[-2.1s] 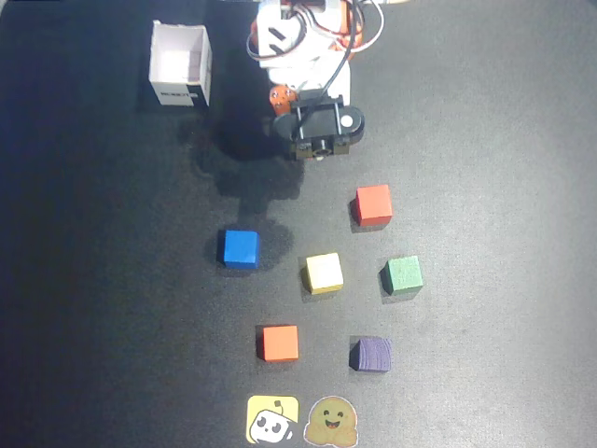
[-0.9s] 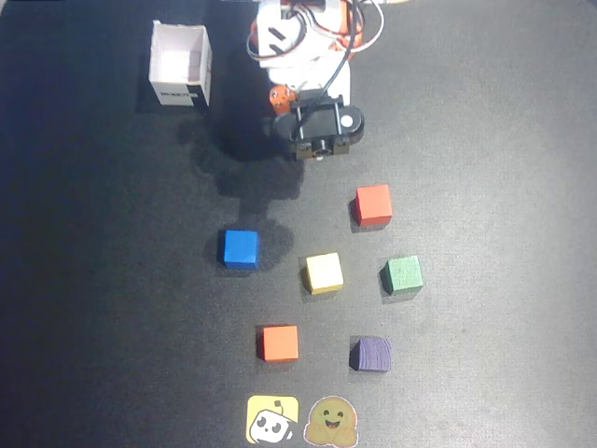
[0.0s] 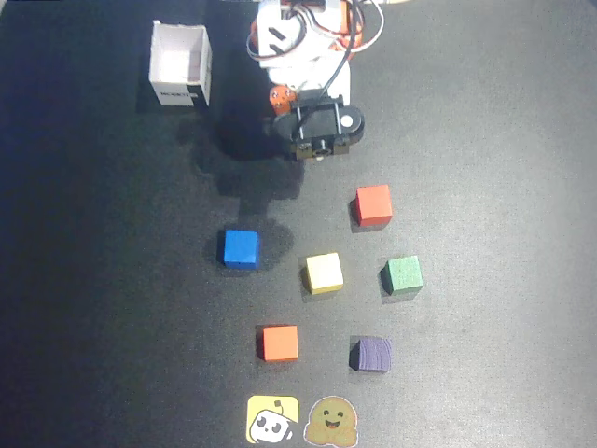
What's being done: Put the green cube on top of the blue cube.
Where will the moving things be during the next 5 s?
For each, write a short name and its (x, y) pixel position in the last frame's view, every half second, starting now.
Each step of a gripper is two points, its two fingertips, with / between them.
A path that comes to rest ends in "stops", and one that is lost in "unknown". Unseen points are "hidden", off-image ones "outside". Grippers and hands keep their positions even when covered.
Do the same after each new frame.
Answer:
gripper: (313, 157)/(313, 157) (313, 157)/(313, 157) (313, 157)/(313, 157) (313, 157)/(313, 157) (313, 158)/(302, 158) (327, 192)/(305, 193) (386, 235)/(362, 239) (425, 247)/(396, 252) (429, 261)/(400, 266) (431, 269)/(402, 274) (431, 278)/(408, 282)

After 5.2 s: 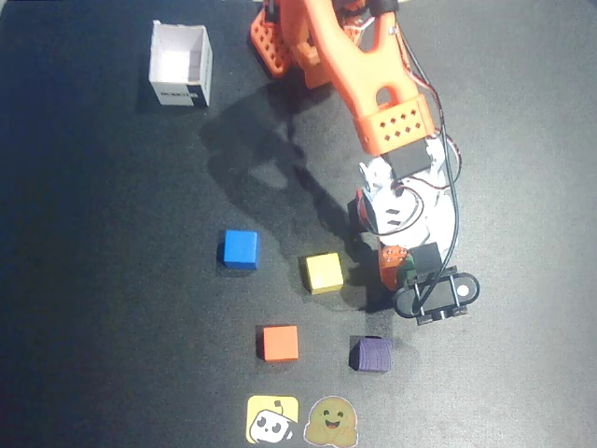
green cube: (409, 275) (393, 270) (336, 245) (281, 234) (236, 226) (235, 233) (234, 239) stops
gripper: (430, 279)/(408, 282) (406, 272)/(385, 274) (352, 265)/(330, 261) (280, 239)/(260, 231) (257, 229)/(237, 223) (256, 244)/(237, 236) (251, 259)/(232, 250) (248, 259)/(229, 250) (247, 255)/(228, 246) (246, 255)/(228, 246) (248, 252)/(223, 240)

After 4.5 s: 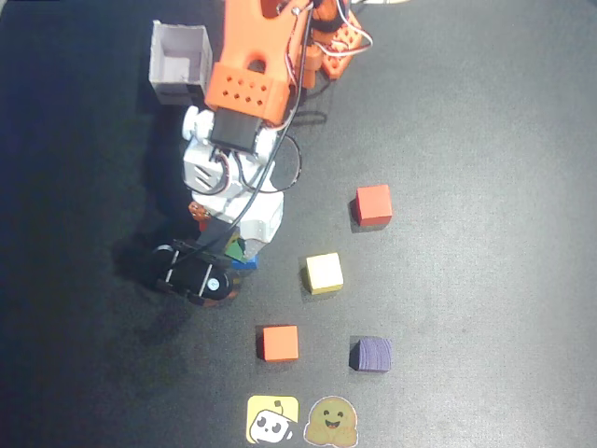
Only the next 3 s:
gripper: (246, 255)/(228, 246) (248, 252)/(223, 240) (246, 252)/(218, 238) (250, 229)/(239, 225) (291, 189)/(291, 189) (302, 166)/(301, 166) (303, 158)/(302, 157)

